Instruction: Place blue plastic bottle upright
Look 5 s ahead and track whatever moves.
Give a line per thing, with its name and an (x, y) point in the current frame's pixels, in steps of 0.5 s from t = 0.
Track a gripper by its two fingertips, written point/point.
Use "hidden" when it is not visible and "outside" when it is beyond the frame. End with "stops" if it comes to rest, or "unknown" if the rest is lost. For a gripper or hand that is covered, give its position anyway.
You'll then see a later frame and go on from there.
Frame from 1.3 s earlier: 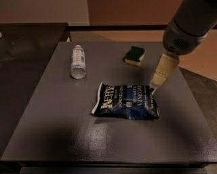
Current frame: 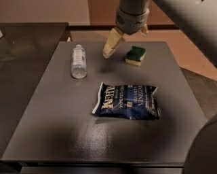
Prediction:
robot gripper: (105, 57)/(146, 36) (91, 54)/(135, 37) (83, 51)/(128, 38) (78, 51)/(123, 39) (72, 52)/(116, 42) (64, 49)/(109, 44) (62, 50)/(106, 46) (62, 51)/(104, 47) (62, 54)/(103, 50) (61, 56)/(102, 53) (67, 59)/(97, 57)

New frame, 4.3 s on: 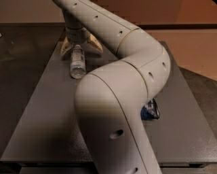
clear plastic bottle with blue label: (78, 62) (78, 62) (80, 62) (81, 60) (82, 56) (85, 52) (81, 42) (75, 33) (72, 29) (71, 29) (69, 29)
robot gripper: (61, 56)/(102, 52) (64, 58)/(100, 55) (72, 60)/(91, 59) (71, 57)/(90, 54) (72, 53)/(90, 49) (73, 48)/(91, 44) (69, 38)/(85, 34) (63, 28)/(76, 22) (60, 24)/(71, 17) (58, 24)/(69, 17) (56, 24)/(66, 16)

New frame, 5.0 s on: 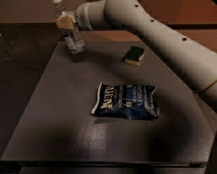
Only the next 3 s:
clear plastic bottle with blue label: (69, 29) (69, 29) (68, 30) (66, 33) (63, 37) (63, 40) (65, 42)
robot gripper: (56, 24)/(66, 16) (57, 23)/(67, 16) (56, 25)/(68, 17) (54, 29)/(66, 21) (52, 33)/(64, 25) (51, 36)/(64, 28) (53, 39)/(66, 31)

